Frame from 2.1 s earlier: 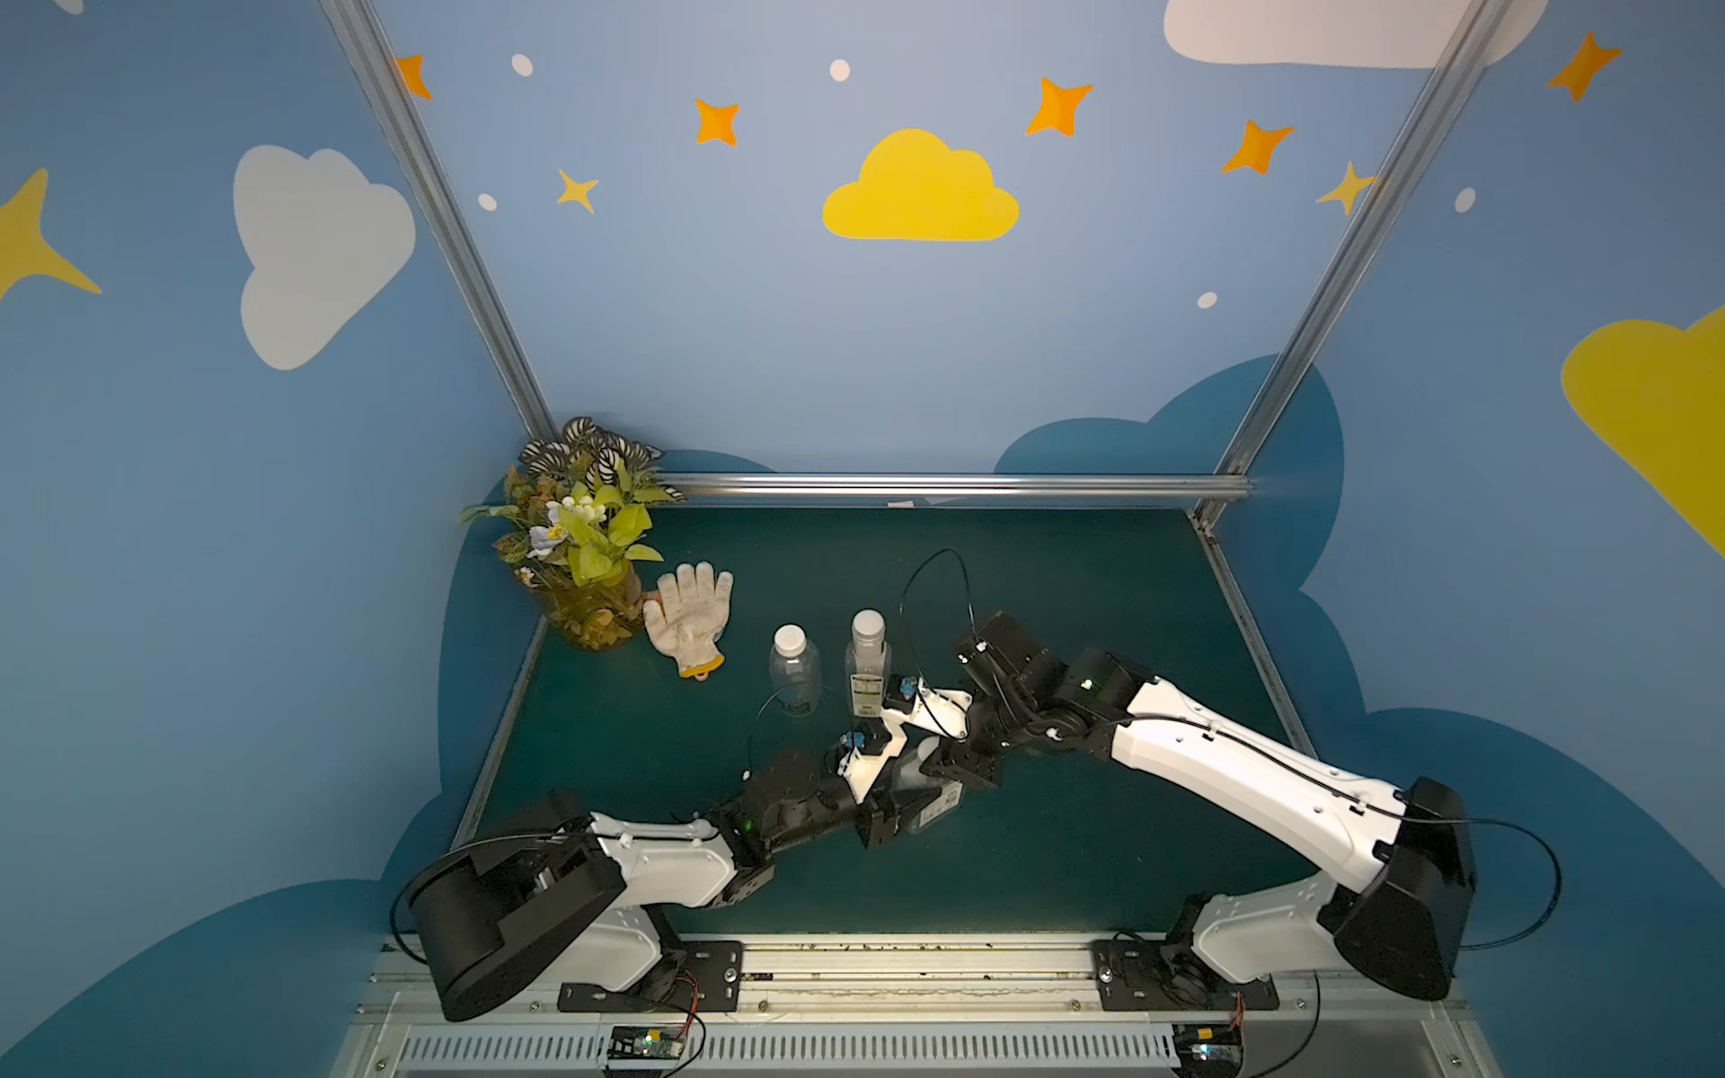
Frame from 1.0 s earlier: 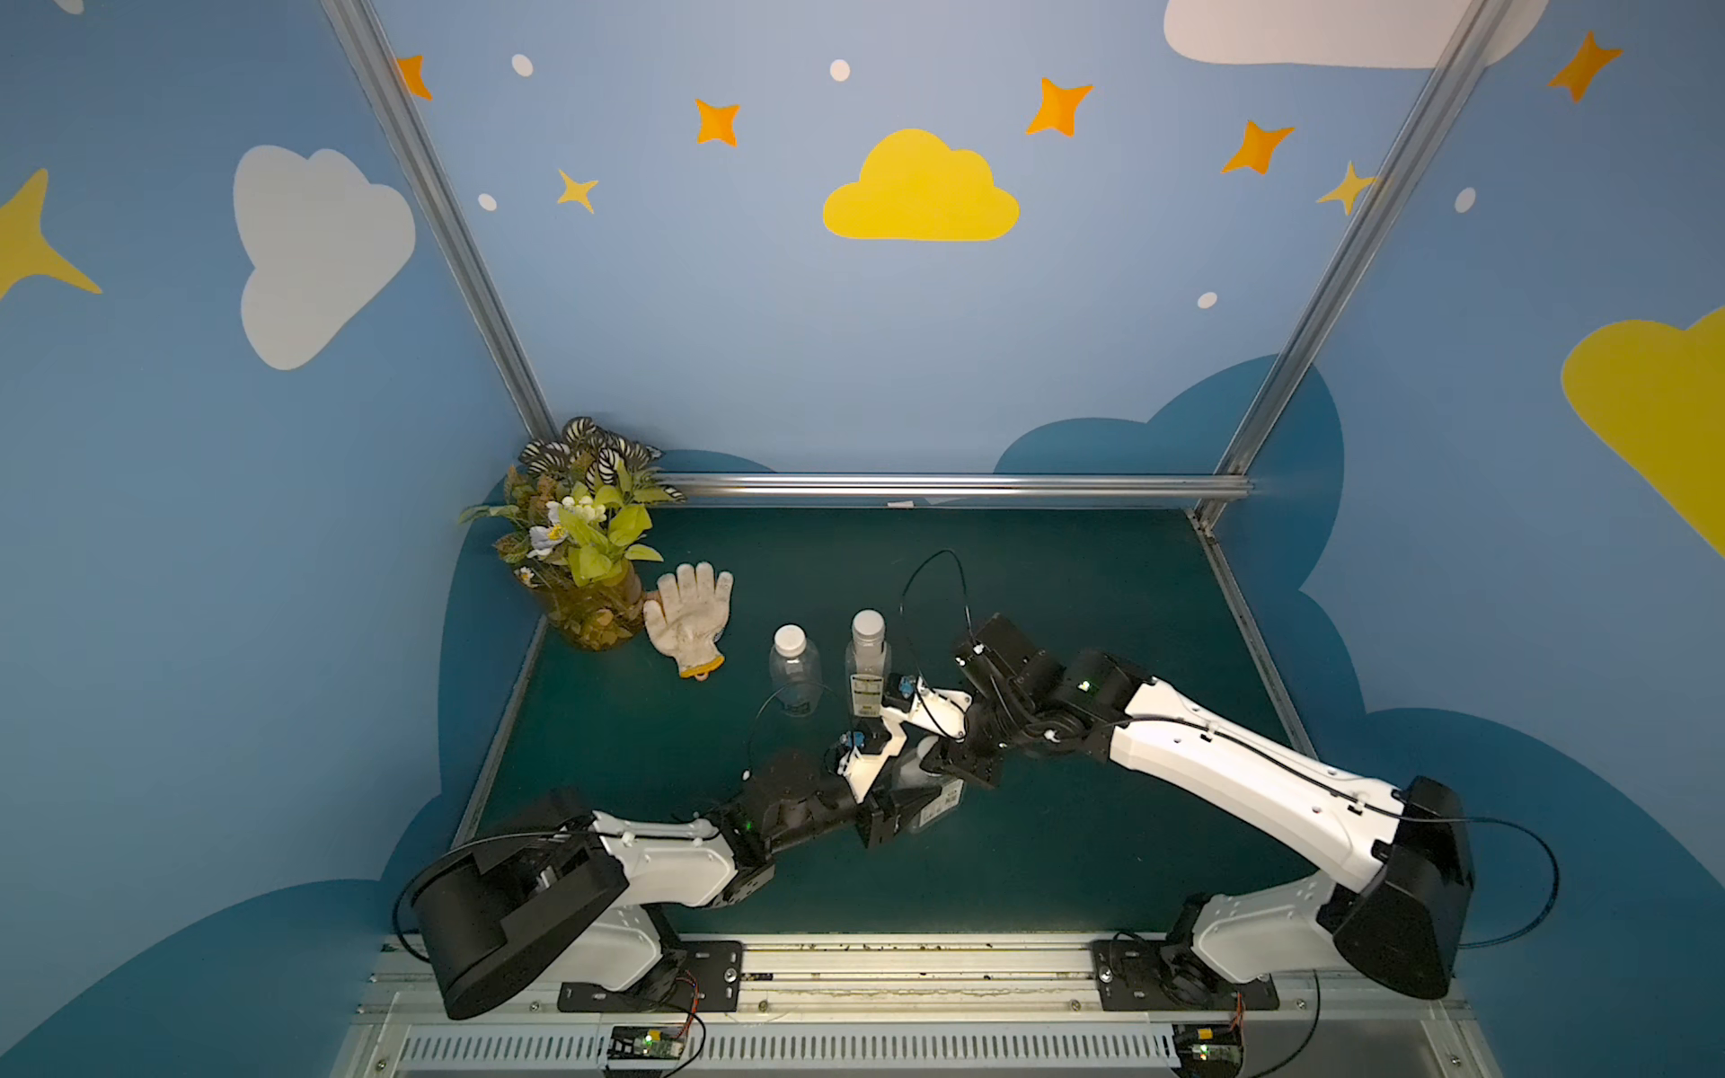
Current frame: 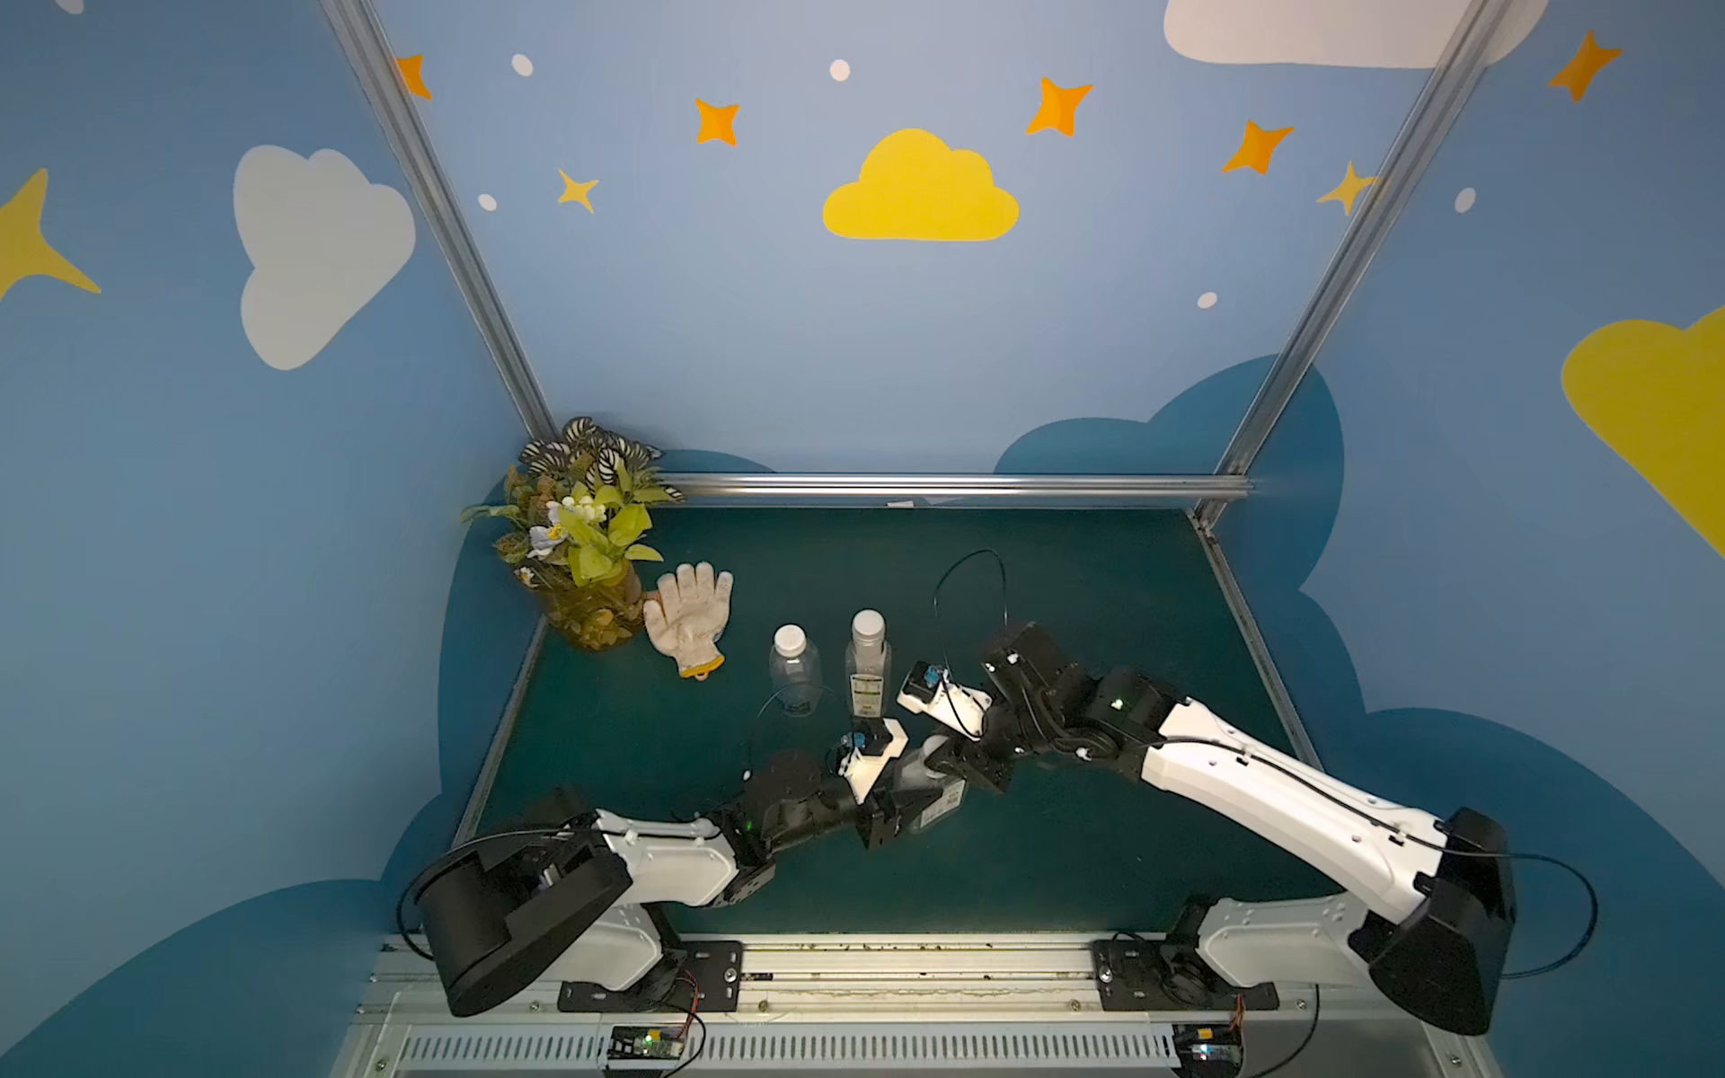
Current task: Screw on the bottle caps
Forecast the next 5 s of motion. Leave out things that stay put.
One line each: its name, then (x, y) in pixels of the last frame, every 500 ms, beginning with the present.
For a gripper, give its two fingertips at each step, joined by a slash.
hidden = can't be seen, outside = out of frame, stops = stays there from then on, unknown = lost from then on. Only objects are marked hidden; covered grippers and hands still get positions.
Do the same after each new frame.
right gripper: (927, 763)/(957, 747) (925, 768)/(957, 750) (934, 777)/(955, 754) stops

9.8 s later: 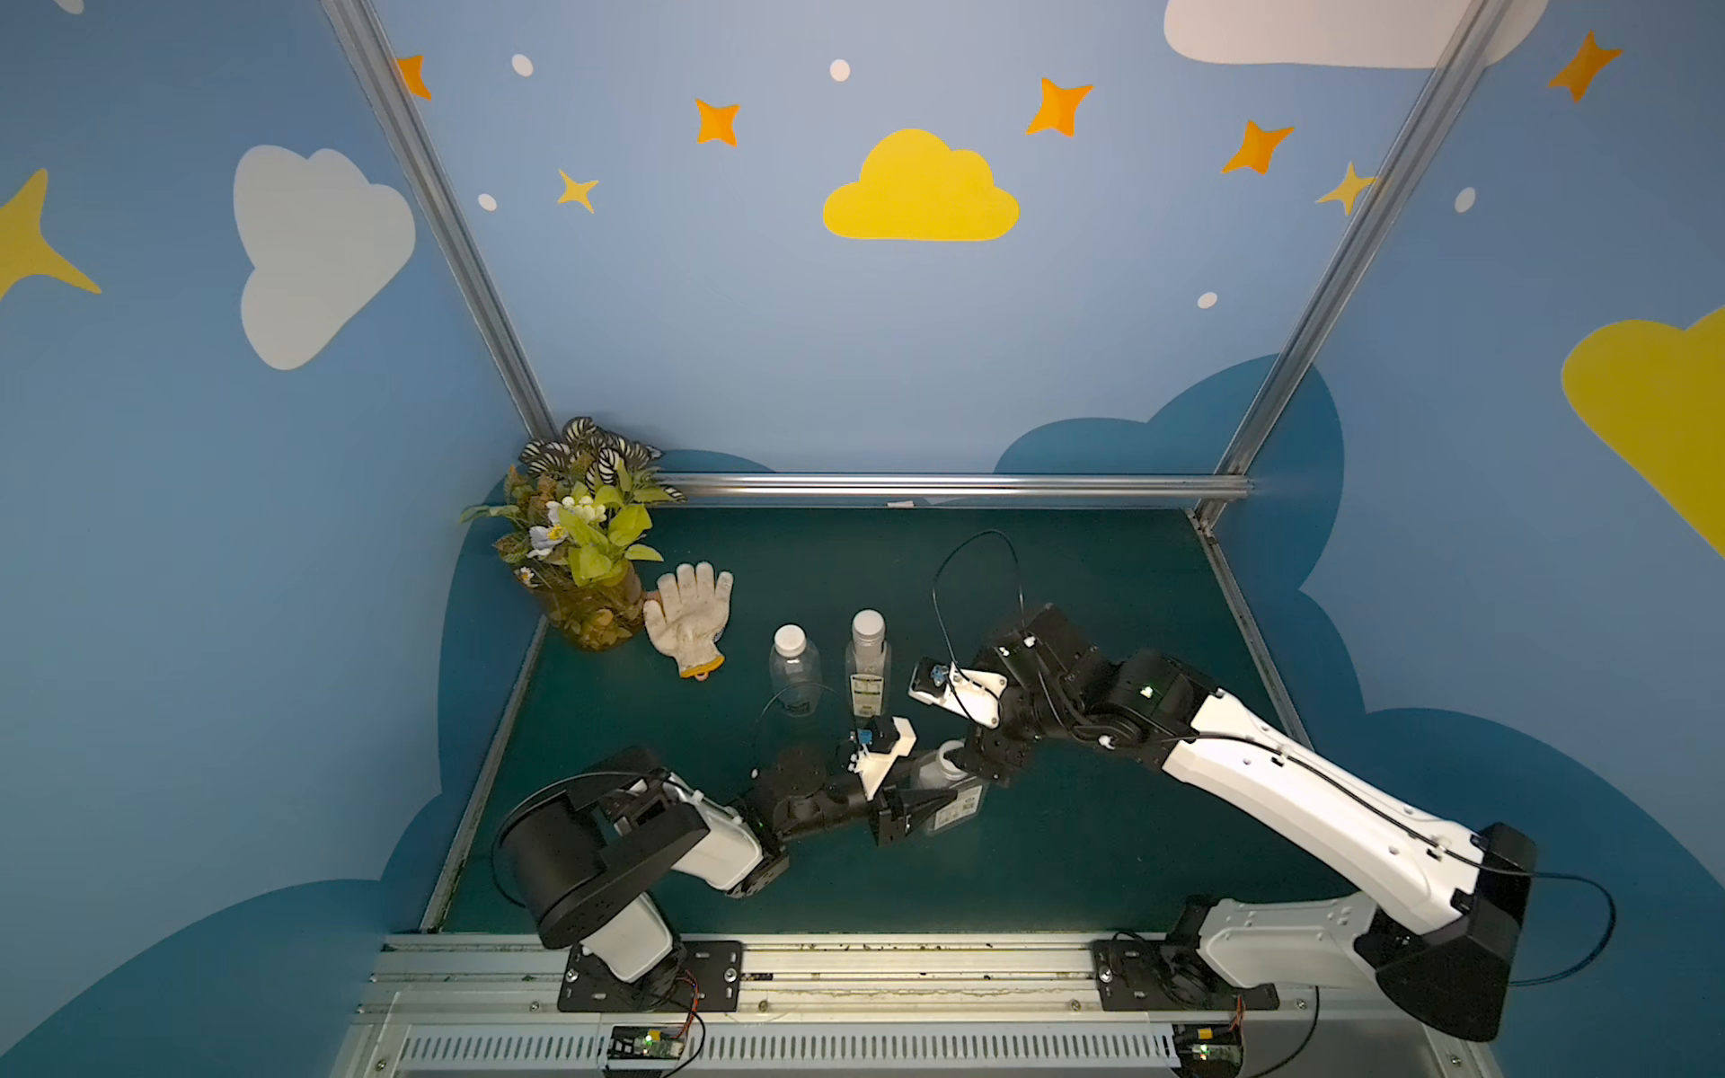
square clear bottle with label: (946, 787) (946, 787) (946, 789) (946, 790) (944, 790) (943, 792) (943, 799) (943, 800) (935, 799) (922, 795) (911, 789)
left gripper: (957, 795)/(935, 765) (957, 795)/(935, 765) (957, 795)/(935, 765) (957, 795)/(935, 765) (957, 795)/(935, 765) (954, 800)/(933, 768) (952, 805)/(935, 773) (952, 806)/(935, 773) (946, 804)/(926, 773) (936, 802)/(913, 772) (925, 797)/(898, 767)
right gripper: (949, 763)/(976, 744) (951, 781)/(967, 747) (948, 777)/(964, 748) (944, 773)/(962, 751) (934, 769)/(965, 759) (965, 780)/(979, 753) (973, 789)/(974, 754) (950, 785)/(961, 757) (933, 778)/(954, 759) (916, 771)/(945, 761) (908, 755)/(942, 761)

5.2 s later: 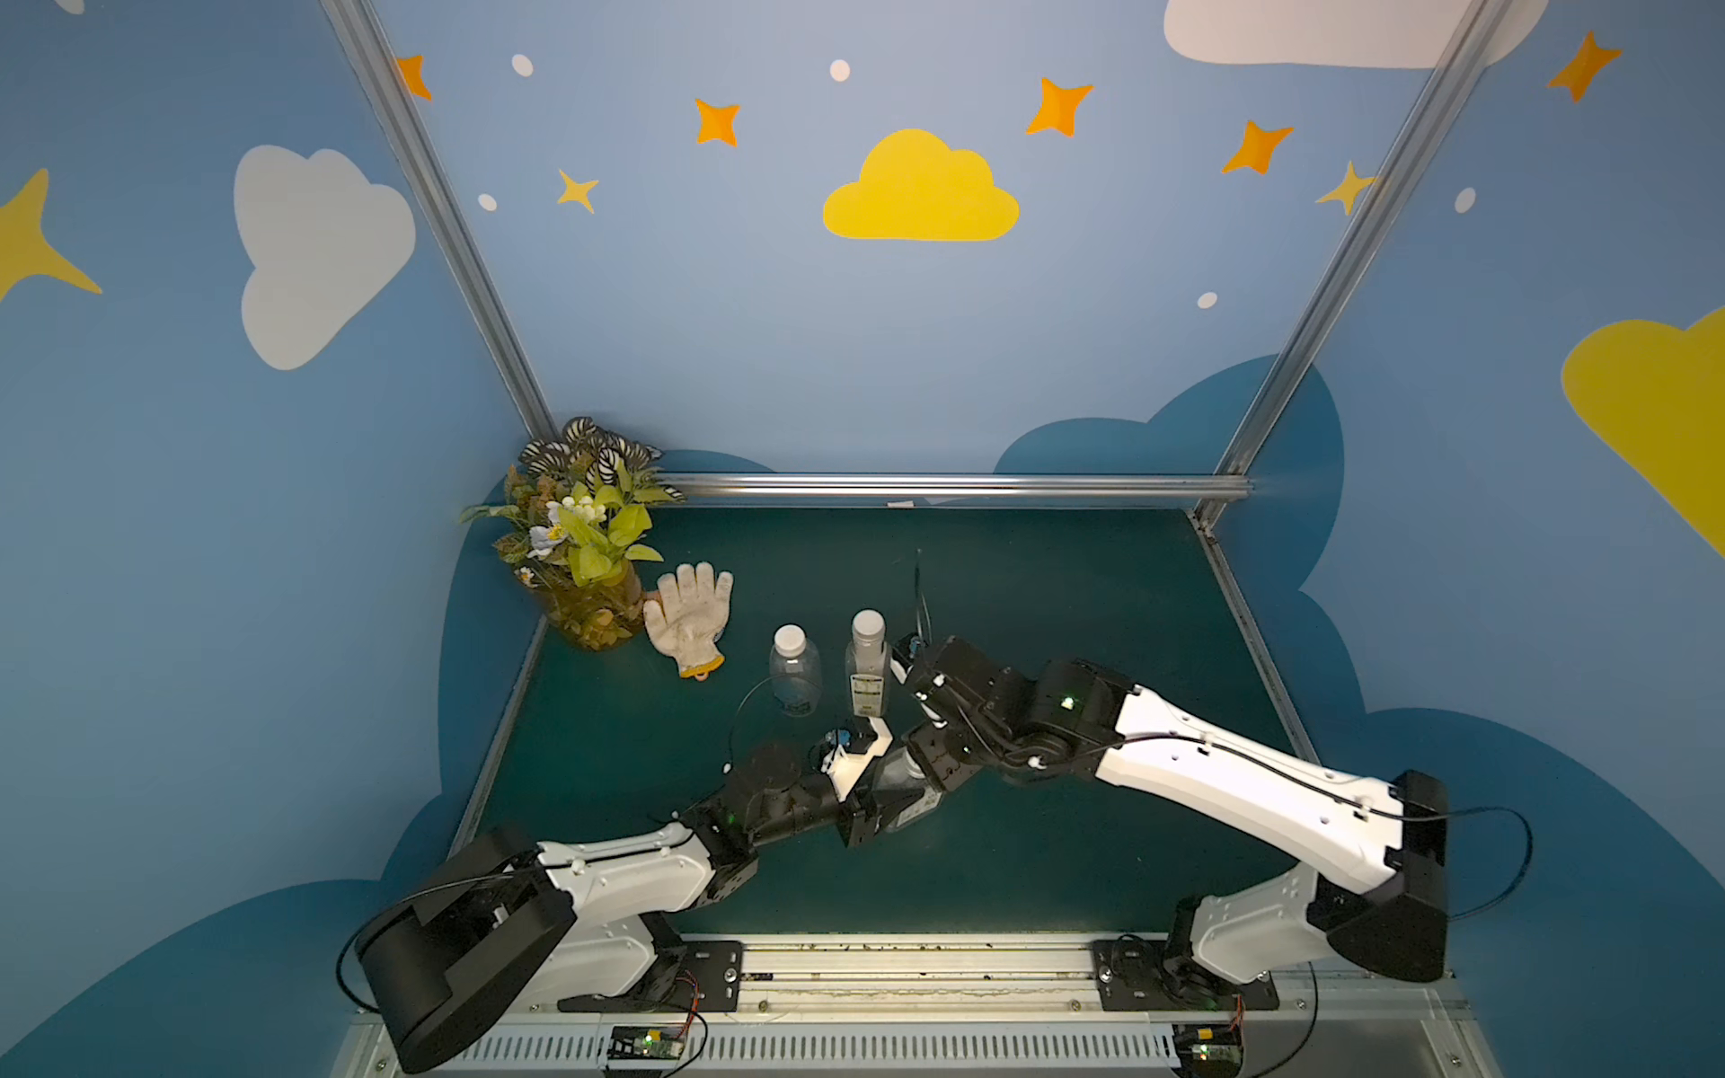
right gripper: (908, 749)/(943, 760) (968, 803)/(992, 773) (953, 799)/(974, 769) (939, 795)/(955, 764) (924, 790)/(938, 760) (916, 784)/(933, 760) (930, 792)/(949, 763) (922, 791)/(943, 762) (915, 790)/(937, 761) stops

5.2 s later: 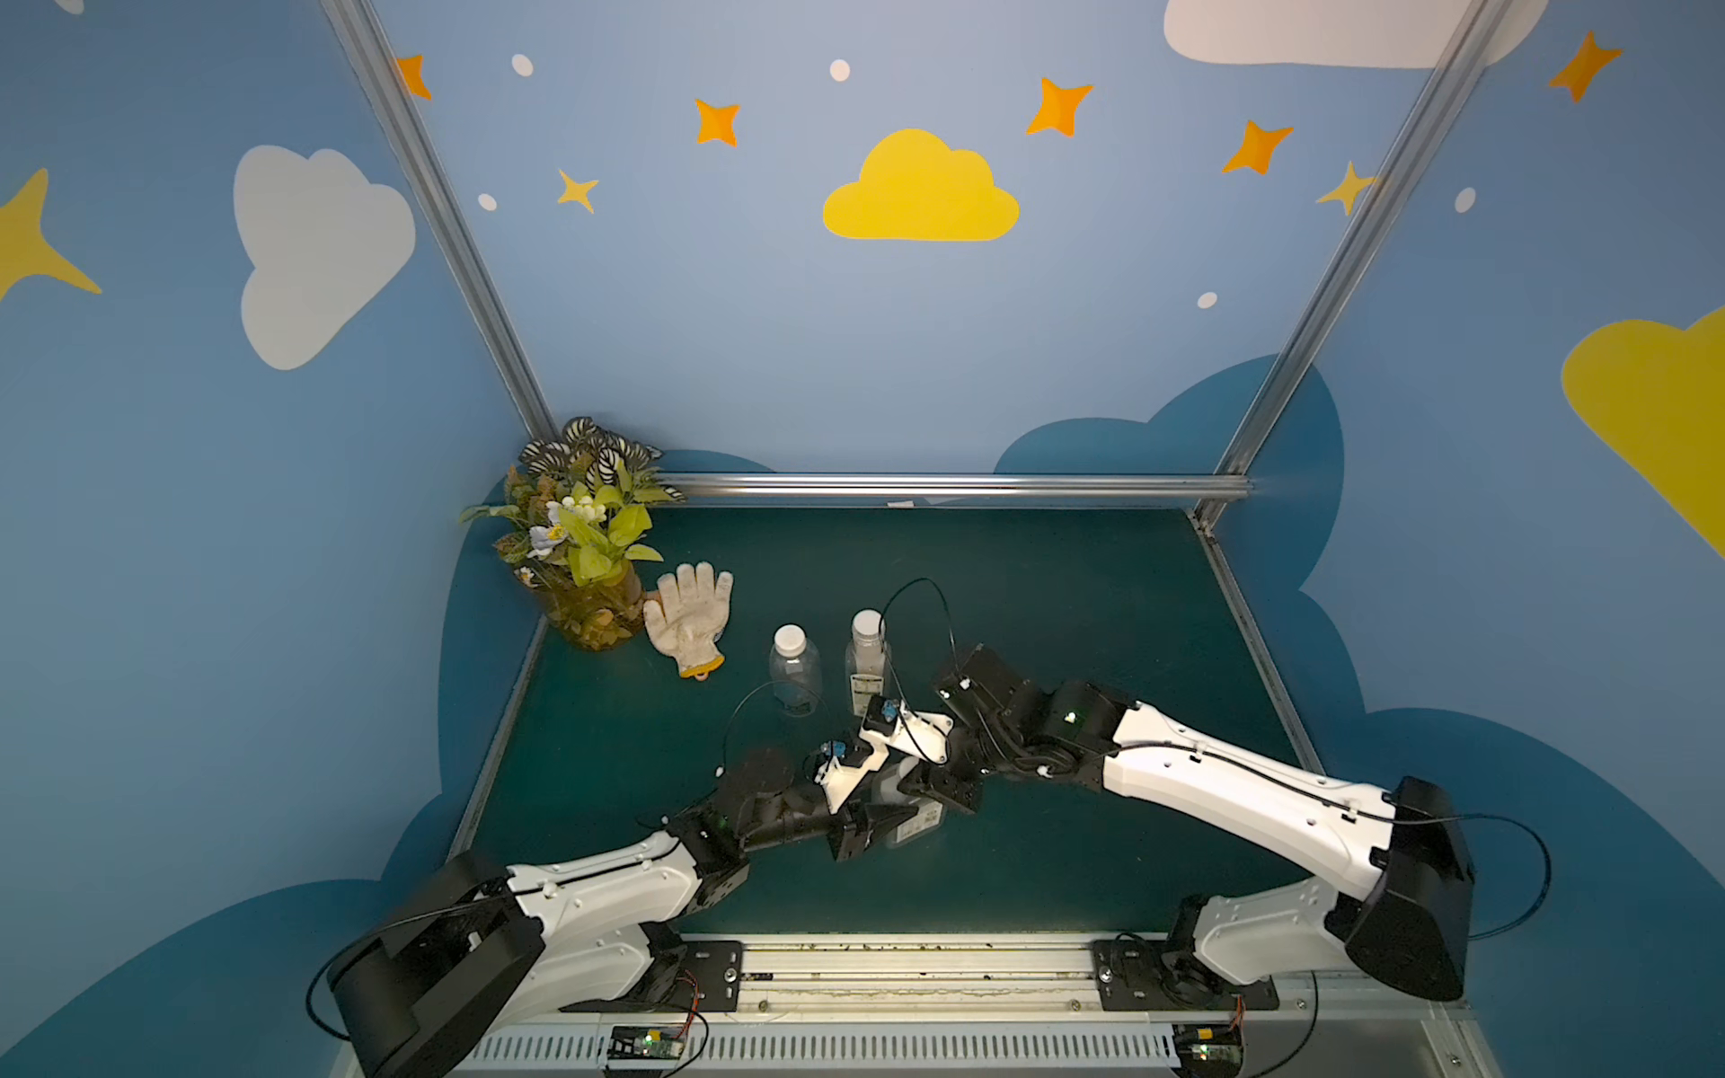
white bottle cap: (916, 771) (927, 766) (937, 762) (945, 755) (941, 744) (931, 733) (936, 749) (943, 770) (943, 773) (937, 764) (930, 754)
right gripper: (903, 784)/(927, 760) (915, 780)/(939, 757) (926, 775)/(951, 754) (932, 765)/(959, 750) (928, 749)/(955, 740) (922, 740)/(952, 730) (943, 783)/(969, 755) (956, 811)/(976, 775) (946, 791)/(962, 762) (930, 776)/(952, 753) (917, 765)/(944, 746)

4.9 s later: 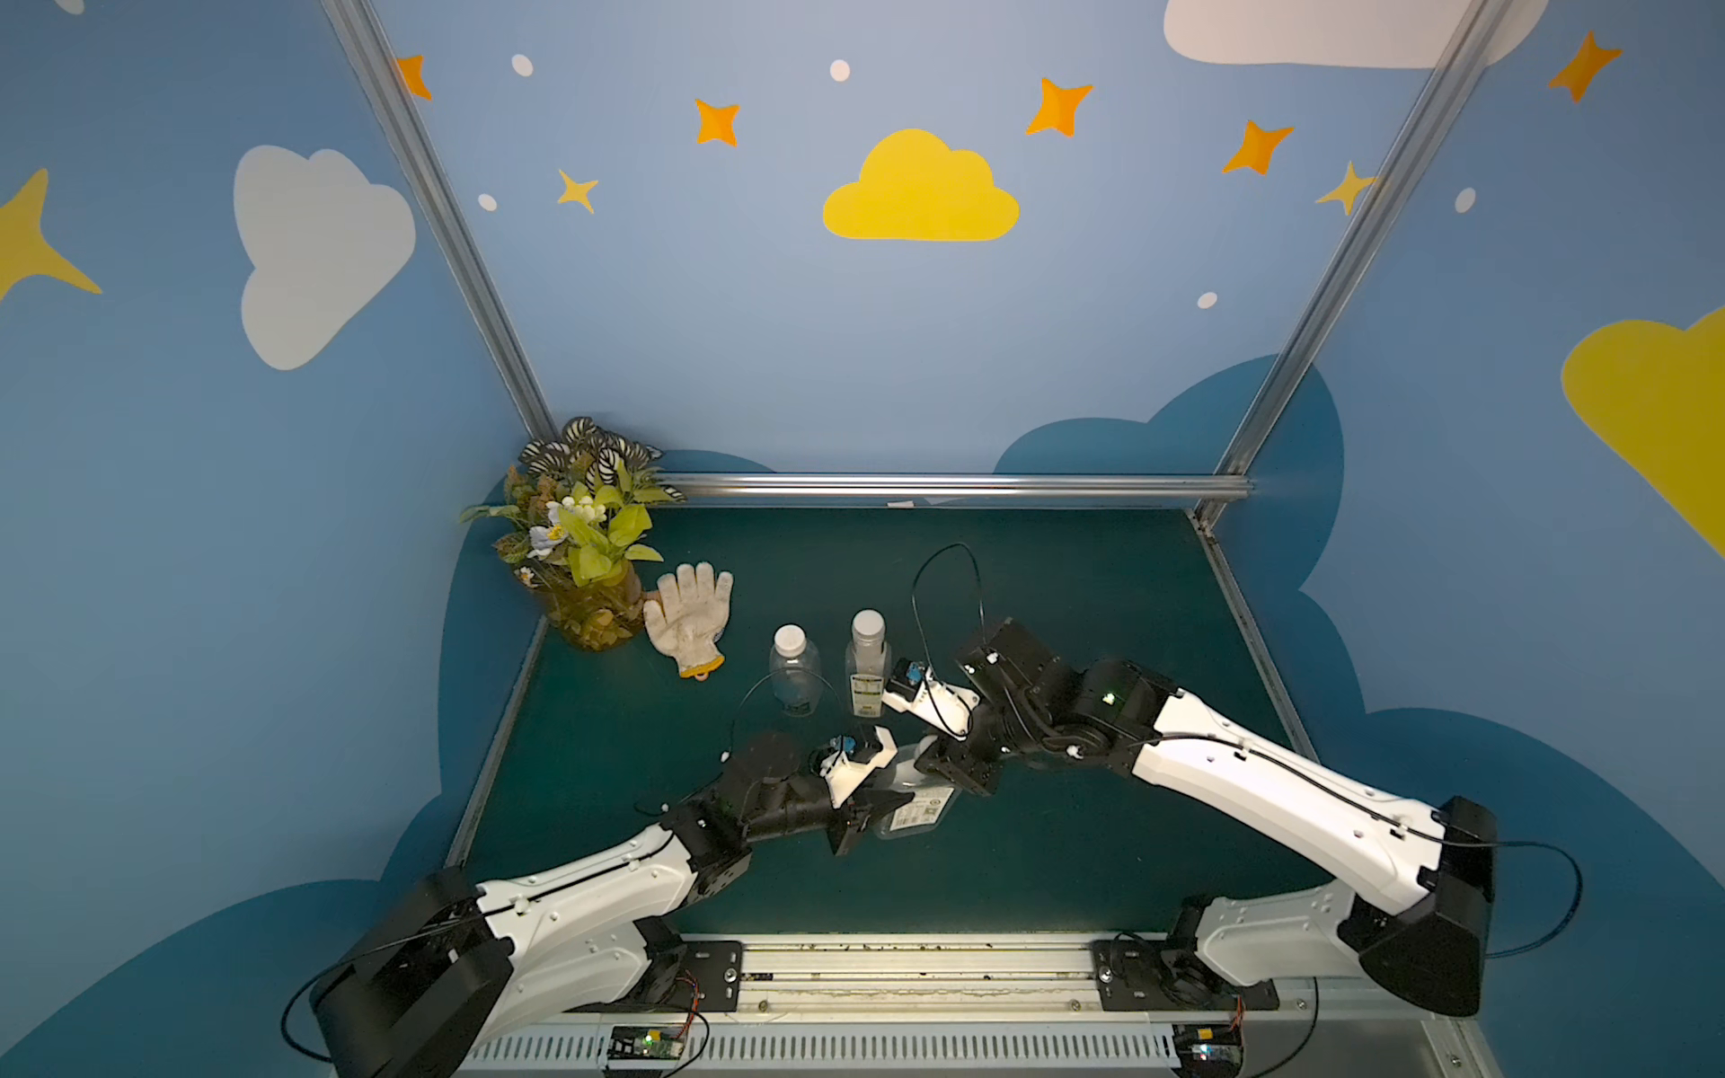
square clear bottle with label: (916, 792) (919, 790) (949, 741) (969, 690) (954, 679) stops
white bottle cap: (930, 755) (933, 752) (960, 714) hidden hidden hidden hidden hidden (965, 644) stops
left gripper: (914, 798)/(892, 768) (914, 795)/(892, 768) (922, 814)/(879, 776) (895, 764)/(852, 742) (875, 748)/(829, 731) (868, 739)/(819, 723) (846, 726)/(798, 711) (803, 702)/(734, 692) (750, 677)/(650, 675) stops
right gripper: (916, 765)/(943, 747) (919, 763)/(946, 744) (943, 722)/(970, 709) (956, 666)/(983, 658) (943, 658)/(970, 647) (942, 658)/(971, 646) (942, 660)/(977, 643) (988, 661)/(1011, 633) (1083, 669)/(1083, 631) (1117, 698)/(1118, 661) (1102, 709)/(1105, 674)

